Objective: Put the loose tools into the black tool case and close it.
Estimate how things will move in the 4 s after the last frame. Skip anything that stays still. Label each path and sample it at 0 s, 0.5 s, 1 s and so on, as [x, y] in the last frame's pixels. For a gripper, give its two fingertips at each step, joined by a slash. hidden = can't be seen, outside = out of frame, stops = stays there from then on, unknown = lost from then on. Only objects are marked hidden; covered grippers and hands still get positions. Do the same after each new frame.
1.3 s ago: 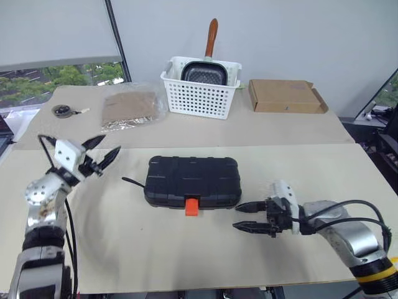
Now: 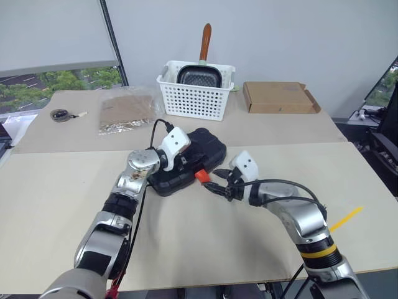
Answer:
left gripper: [197, 146]/[205, 156] [197, 146]/[205, 156] [197, 147]/[205, 156] [195, 148]/[203, 157] [195, 148]/[202, 157] [192, 145]/[201, 154] [190, 142]/[199, 151] stops
right gripper: [212, 172]/[202, 184] [211, 175]/[200, 185] [208, 177]/[198, 186] [204, 175]/[196, 184] [203, 174]/[195, 183] [205, 174]/[197, 183] [203, 172]/[198, 178] [195, 165]/[190, 171] [188, 160]/[183, 166]

